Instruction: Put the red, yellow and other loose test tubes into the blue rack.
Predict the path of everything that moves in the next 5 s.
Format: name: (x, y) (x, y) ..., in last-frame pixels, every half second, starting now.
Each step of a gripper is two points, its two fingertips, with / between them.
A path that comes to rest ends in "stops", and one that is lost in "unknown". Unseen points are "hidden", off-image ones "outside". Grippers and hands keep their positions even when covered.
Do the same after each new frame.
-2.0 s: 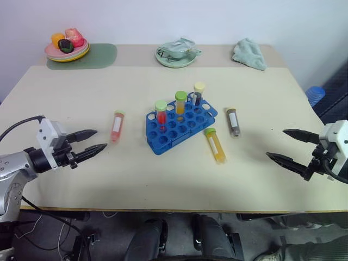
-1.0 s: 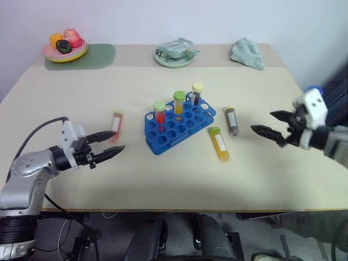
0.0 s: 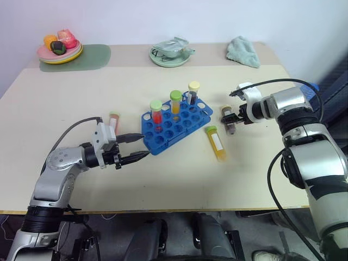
dark brown test tube with cream cap: (228, 120) (229, 116) (222, 103) (205, 88) (207, 94) (204, 99) (201, 104) (203, 106) stops
yellow test tube with green cap: (216, 144) (212, 142) (217, 144) (216, 144) (214, 144) (210, 144) (206, 145) (203, 145) stops
left gripper: (145, 135)/(151, 152) (146, 136)/(151, 152) (146, 132)/(154, 147) (152, 125)/(160, 139) (151, 125)/(160, 139) (151, 124)/(160, 138) (150, 123)/(160, 138) (153, 124)/(162, 139) (162, 129)/(168, 144) (163, 131)/(169, 146) (159, 135)/(167, 150)
right gripper: (232, 117)/(221, 120) (230, 111)/(221, 116) (223, 97)/(213, 103) (211, 82)/(198, 83) (213, 88)/(201, 87) (212, 90)/(197, 92) (211, 92)/(193, 99) (219, 89)/(196, 99) (230, 102)/(209, 114) (214, 128)/(197, 134) (208, 136)/(194, 141)

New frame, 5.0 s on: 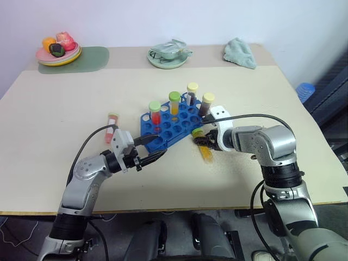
yellow test tube with green cap: (203, 146) (205, 138) (191, 111) (187, 104) (186, 106) (188, 108) (187, 111) (188, 118) (189, 118) stops
left gripper: (159, 135)/(167, 150) (157, 134)/(165, 149) (157, 130)/(165, 145) (153, 131)/(161, 145) (148, 128)/(157, 143) (147, 127)/(156, 141) (147, 125)/(157, 140) (145, 122)/(155, 135) (130, 108)/(143, 115) (119, 97)/(120, 103) (118, 102)/(112, 109)
right gripper: (208, 136)/(194, 141) (204, 130)/(195, 137) (193, 96)/(179, 106) (194, 91)/(180, 93) (194, 95)/(180, 96) (195, 98)/(181, 98) (193, 100)/(179, 103) (193, 98)/(177, 112) (208, 104)/(193, 124) (216, 95)/(205, 121) (216, 94)/(207, 123)

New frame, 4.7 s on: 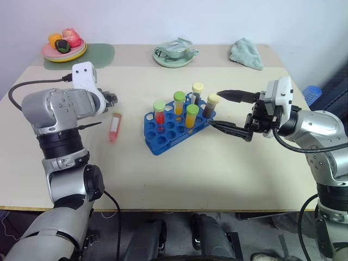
red test tube with light green cap: (115, 126) (115, 125) (115, 125) (123, 113) (157, 103) (175, 112) (180, 119) stops
left gripper: (115, 96)/(114, 103) (119, 107)/(111, 113) (123, 117)/(109, 122) (126, 105)/(122, 111) (153, 91)/(166, 97) (173, 102)/(184, 108) (179, 111)/(189, 117) (179, 109)/(191, 123) (176, 108)/(192, 127) (174, 109)/(189, 128) (167, 112)/(182, 131)
right gripper: (216, 93)/(207, 121) (216, 95)/(207, 123) (216, 98)/(207, 126) (217, 99)/(206, 127) (222, 109)/(209, 133) (233, 125)/(216, 144) (237, 128)/(218, 147) (235, 125)/(217, 144) (231, 123)/(214, 144) (222, 118)/(207, 139) (213, 109)/(198, 131)

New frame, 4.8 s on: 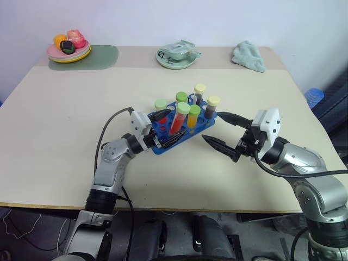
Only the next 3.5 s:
red test tube with light green cap: (178, 120) (176, 119) (174, 119) (174, 119) (173, 119) (172, 119) (172, 124) (171, 128)
left gripper: (171, 110)/(186, 129) (159, 114)/(175, 134) (148, 119)/(164, 139) (143, 119)/(160, 138) (144, 115)/(161, 135) (143, 117)/(161, 136) (132, 124)/(149, 141) (120, 131)/(137, 147)
right gripper: (216, 113)/(202, 135) (208, 103)/(193, 124) (199, 92)/(184, 114) (195, 91)/(181, 112) (206, 85)/(190, 105) (205, 82)/(189, 102) (223, 103)/(208, 122) (241, 124)/(226, 143)

